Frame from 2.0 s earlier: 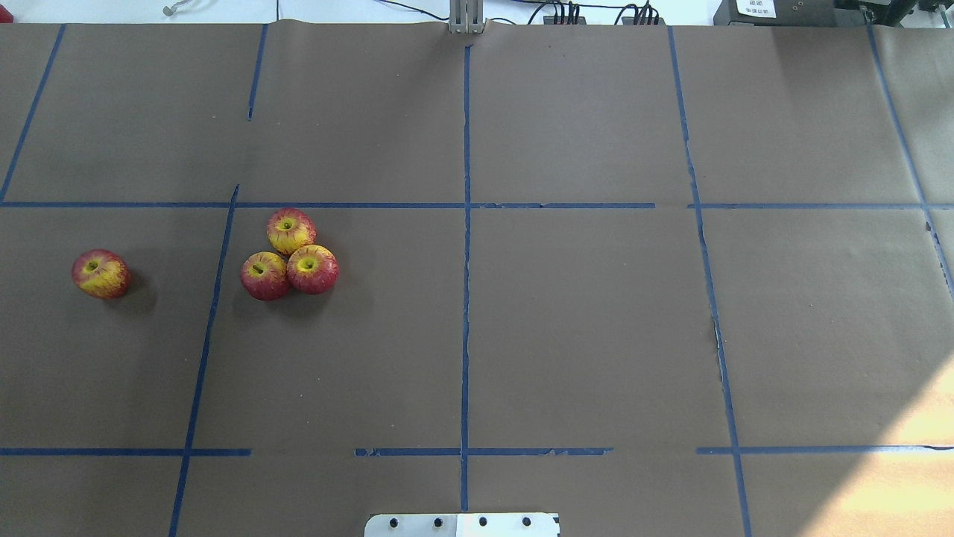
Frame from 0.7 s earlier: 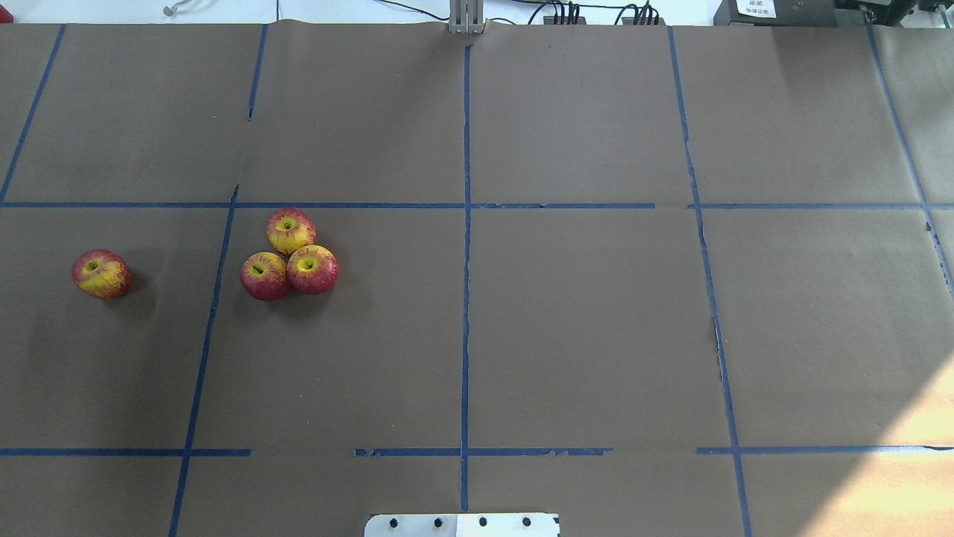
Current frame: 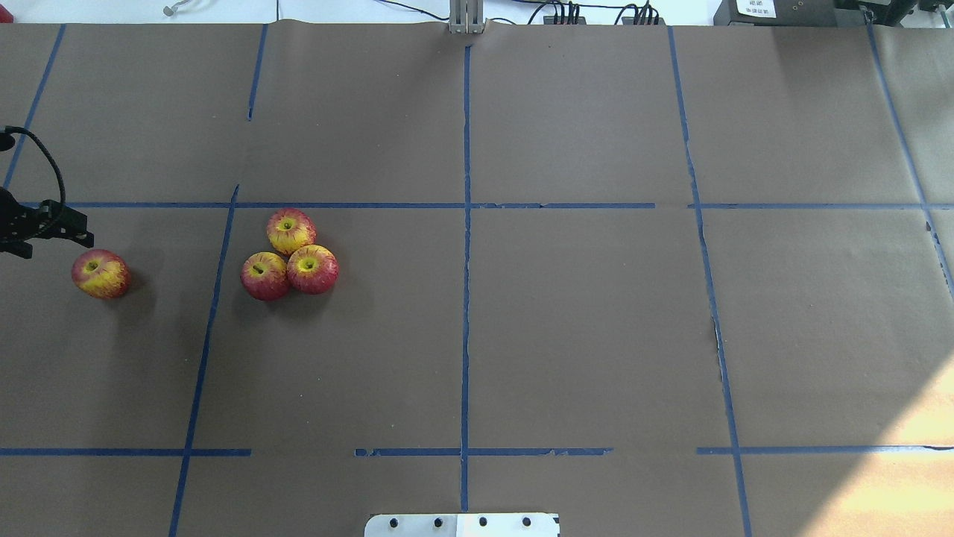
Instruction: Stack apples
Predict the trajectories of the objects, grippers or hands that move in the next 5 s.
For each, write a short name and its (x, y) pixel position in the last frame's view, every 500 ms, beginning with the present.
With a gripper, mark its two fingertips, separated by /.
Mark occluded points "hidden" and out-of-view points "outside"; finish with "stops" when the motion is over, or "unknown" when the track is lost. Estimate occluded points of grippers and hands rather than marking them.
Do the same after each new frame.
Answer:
red-yellow apple: (101, 274) (101, 274) (101, 274) (101, 274) (104, 272) (131, 254) (209, 245) (269, 249) stops
robot's left gripper: (29, 250)/(86, 241) (65, 270)/(121, 262) (68, 272)/(124, 265) (73, 270)/(129, 263) (79, 271)/(128, 265) (110, 251)/(152, 241) (202, 246)/(242, 227) (253, 254)/(293, 236) (254, 251)/(294, 233) (257, 257)/(297, 239) (249, 258)/(303, 235)

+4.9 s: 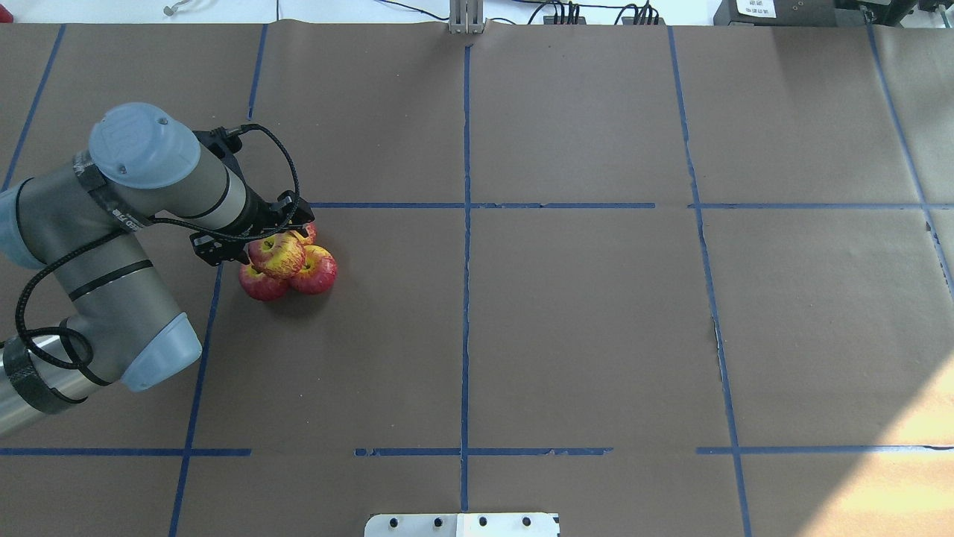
robot's left gripper: (255, 258)/(299, 238) (244, 251)/(298, 228) (165, 184)/(227, 172) (4, 151)/(72, 156) outside outside outside outside outside outside outside

